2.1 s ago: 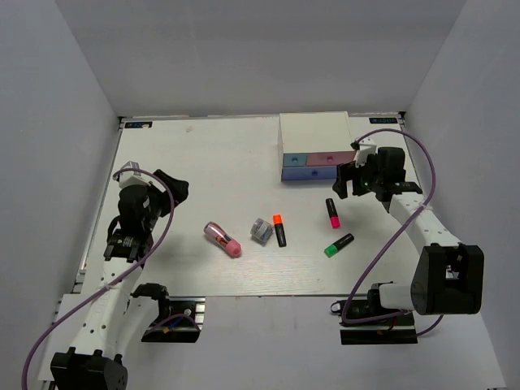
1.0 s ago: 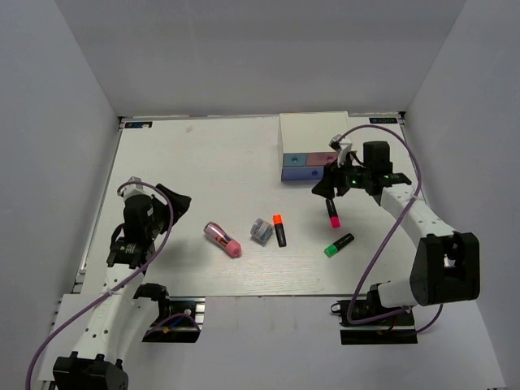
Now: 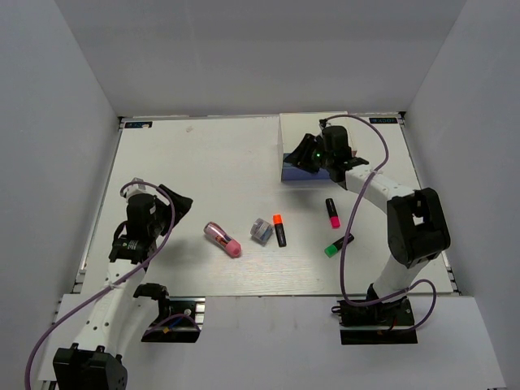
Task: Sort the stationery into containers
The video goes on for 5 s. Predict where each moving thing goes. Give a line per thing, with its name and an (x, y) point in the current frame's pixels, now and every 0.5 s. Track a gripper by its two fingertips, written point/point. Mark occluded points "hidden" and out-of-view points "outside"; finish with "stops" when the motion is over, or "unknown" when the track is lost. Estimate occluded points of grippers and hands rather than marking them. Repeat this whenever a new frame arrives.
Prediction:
small light blue drawer: (295, 149) (295, 149) (295, 149) (295, 149) (295, 149) (295, 152) (296, 167) (296, 169) stops
robot's left gripper: (175, 216)/(190, 200) (174, 215)/(190, 199) (174, 214)/(189, 199) (174, 214)/(189, 199) (174, 214)/(189, 199) (175, 214)/(190, 198) (180, 216)/(195, 199) (186, 228)/(200, 209) (188, 231)/(203, 211) (204, 201)/(221, 189) (251, 201)/(255, 201)
robot's right gripper: (285, 160)/(291, 163) (286, 163)/(292, 166) (288, 163)/(295, 166) (290, 161)/(298, 165) (291, 161)/(295, 163) (292, 166)/(296, 168) (293, 181)/(297, 183) (292, 184)/(296, 186) (288, 194)/(301, 199) (285, 208)/(295, 208) (299, 208)/(299, 208)

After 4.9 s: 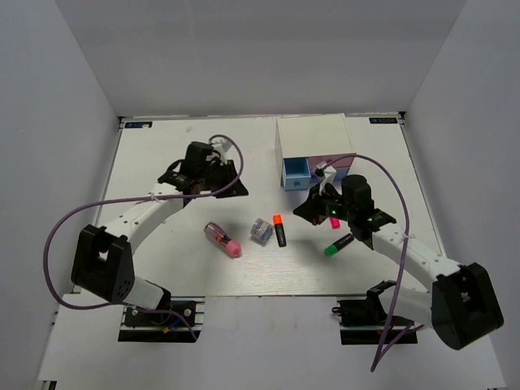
clear jar of paper clips: (262, 231) (262, 231) (262, 231) (262, 231) hidden (300, 171) (298, 167) (302, 174) (301, 173) stops
robot's left gripper: (244, 193)/(248, 193) (257, 217)/(280, 223) (250, 220)/(274, 230) (255, 225)/(269, 231) (269, 202)/(284, 208) (288, 155)/(301, 167) (288, 152)/(298, 166) (297, 160)/(304, 174) (298, 156)/(305, 170) stops
robot's right gripper: (294, 210)/(294, 210) (313, 212)/(321, 209) (321, 209)/(329, 208) stops

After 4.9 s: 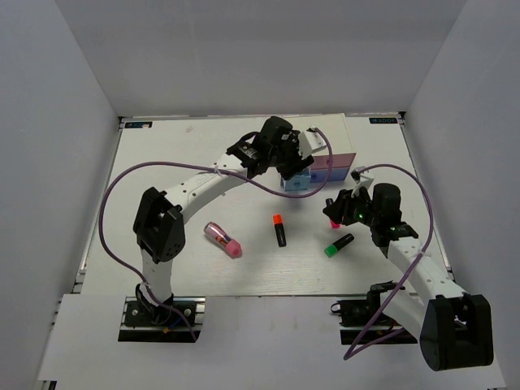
small light blue drawer: (296, 172) (296, 172) (296, 172) (296, 172) (295, 167) (293, 158) (292, 153) stops
robot's left gripper: (295, 156)/(301, 170) (294, 154)/(302, 172) (291, 142)/(305, 165) (238, 163)/(262, 164) (205, 213)/(227, 199) (207, 228)/(225, 209) (210, 232)/(227, 212) (212, 235)/(229, 215) stops
robot's right gripper: (324, 209)/(331, 207) (324, 210)/(331, 207) (326, 208)/(328, 207) (307, 197)/(307, 197) (300, 186)/(300, 186) (296, 170)/(297, 169) (295, 170)/(297, 165) (314, 180)/(318, 178) (321, 165)/(330, 165) (325, 160)/(334, 161) (328, 159)/(332, 159)

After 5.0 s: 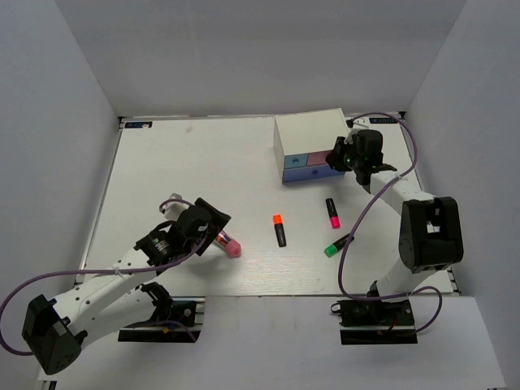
pink-capped pen tube: (223, 240) (223, 240) (223, 240) (226, 238) (229, 239) (241, 216) (280, 175) (316, 145) (328, 144) (329, 146) (330, 151)
pink drawer: (327, 146) (331, 163) (331, 167) stops
robot's left gripper: (212, 237)/(228, 217) (213, 239)/(230, 220) (212, 245)/(230, 226) (215, 245)/(233, 230) (222, 241)/(233, 234) (234, 218)/(246, 214) (269, 160)/(282, 162) (310, 141)/(320, 148) (319, 143)/(327, 152) (321, 142)/(329, 152) (322, 148)/(329, 158)
robot's right gripper: (328, 159)/(332, 159) (329, 177)/(334, 176) (325, 182)/(335, 182) (321, 202)/(335, 202) (322, 205)/(336, 204) (323, 208)/(337, 206) (323, 207)/(338, 204) (326, 211)/(342, 207) (328, 214)/(343, 211) stops

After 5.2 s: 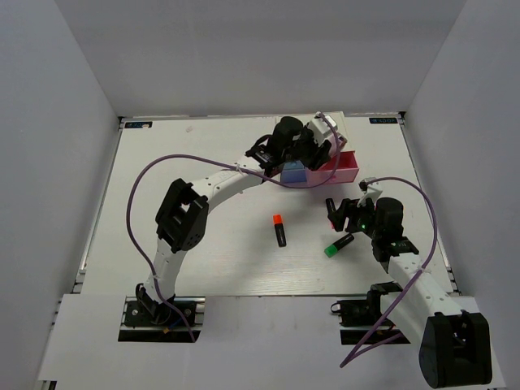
pink-capped pen tube: (331, 153) (331, 165) (330, 167) hidden hidden hidden hidden hidden hidden hidden hidden
pink drawer: (331, 167) (331, 167) (331, 167) (327, 153) (322, 145) stops
robot's left gripper: (322, 147)/(330, 158) (326, 142)/(335, 153) (279, 153)/(297, 160) (236, 205)/(256, 200) (254, 218)/(275, 208) (263, 219)/(282, 210) (253, 227)/(272, 219) (247, 229)/(267, 222) (248, 228)/(267, 220) (249, 230)/(269, 222) (249, 232)/(269, 225)
robot's right gripper: (329, 214)/(344, 212) (331, 214)/(343, 212) (333, 196)/(333, 196) (329, 169)/(329, 169) (323, 164)/(326, 162) (311, 197)/(326, 187) (312, 183)/(322, 185) (306, 181)/(317, 184) (304, 182)/(317, 187) (306, 178)/(317, 183) (307, 170)/(313, 174)

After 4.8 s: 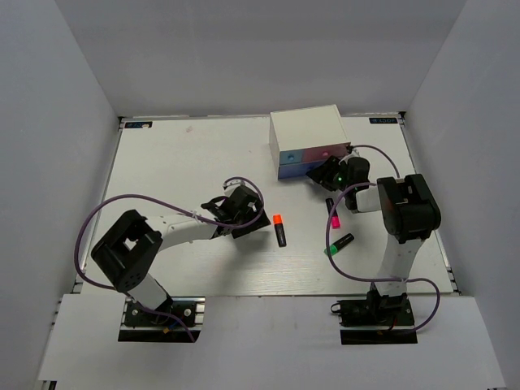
wide purple-blue drawer: (310, 158) (310, 158) (310, 158) (310, 158) (309, 157) (309, 157) (311, 163) (313, 176) stops
robot's left gripper: (249, 230)/(269, 223) (250, 232)/(269, 225) (250, 232)/(269, 225) (250, 232)/(269, 225) (250, 232)/(270, 224) (251, 231)/(271, 223) (252, 230)/(271, 223) (253, 228)/(273, 221) (266, 221)/(287, 214) (274, 226)/(290, 222) (280, 222)/(284, 222)
robot's right gripper: (308, 172)/(314, 176) (305, 170)/(311, 174) (307, 168)/(313, 172) (307, 170)/(313, 174) (307, 168)/(312, 171) (308, 168)/(311, 169) (308, 175)/(311, 176) (311, 191)/(317, 192) (303, 192)/(320, 189) (313, 195)/(328, 188) (332, 200)/(340, 199)

